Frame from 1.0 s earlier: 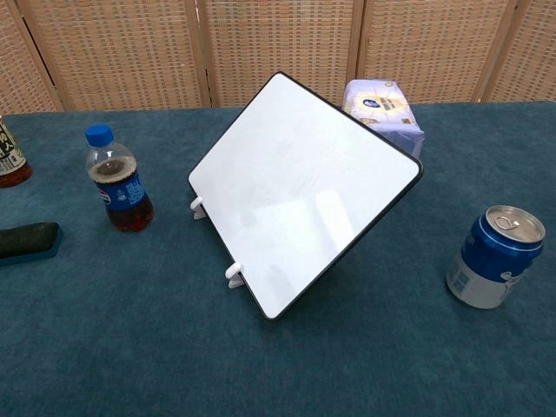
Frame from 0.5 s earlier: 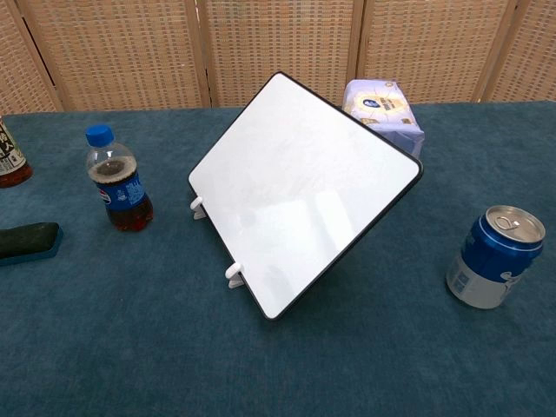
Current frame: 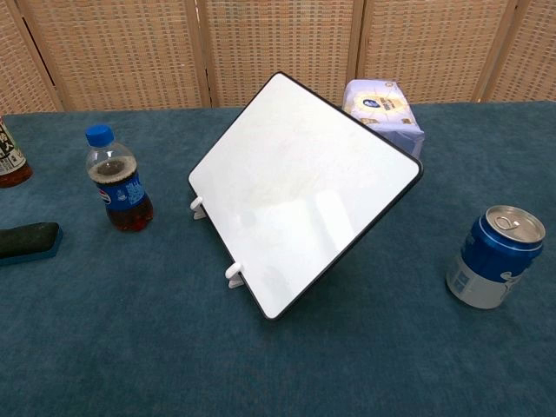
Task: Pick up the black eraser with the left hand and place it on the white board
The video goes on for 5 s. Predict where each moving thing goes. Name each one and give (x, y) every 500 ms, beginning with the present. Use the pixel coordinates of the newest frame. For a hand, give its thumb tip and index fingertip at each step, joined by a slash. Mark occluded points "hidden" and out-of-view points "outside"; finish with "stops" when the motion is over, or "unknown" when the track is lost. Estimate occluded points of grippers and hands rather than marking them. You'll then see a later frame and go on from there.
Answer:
black and blue eraser: (23, 243) (23, 243) (23, 243) (23, 243) (23, 243) (23, 243) (23, 243) (23, 243) (24, 242) (28, 223) (38, 146)
left robot hand: outside outside outside outside outside (0, 262)/(12, 214) (1, 263)/(17, 218) (6, 263)/(25, 226) (13, 259)/(30, 226) (18, 240)/(35, 206) (29, 165)/(48, 125)

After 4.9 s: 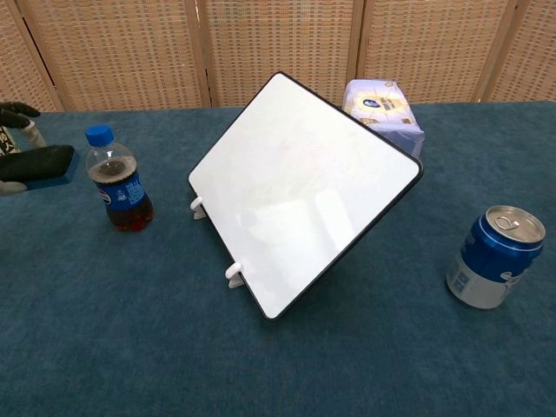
black and blue eraser: (34, 169) (52, 55) (127, 50) (199, 71) (238, 97) (253, 129) (272, 150) (281, 151) (282, 158) stops
left robot hand: (25, 187)/(43, 149) (44, 79)/(64, 29) (119, 73)/(138, 25) (190, 95)/(210, 47) (228, 120)/(251, 73) (242, 151)/(266, 106) (261, 172)/(286, 130) (270, 171)/(295, 130) (271, 179)/(296, 137) (270, 181)/(306, 123) (261, 185)/(307, 110)

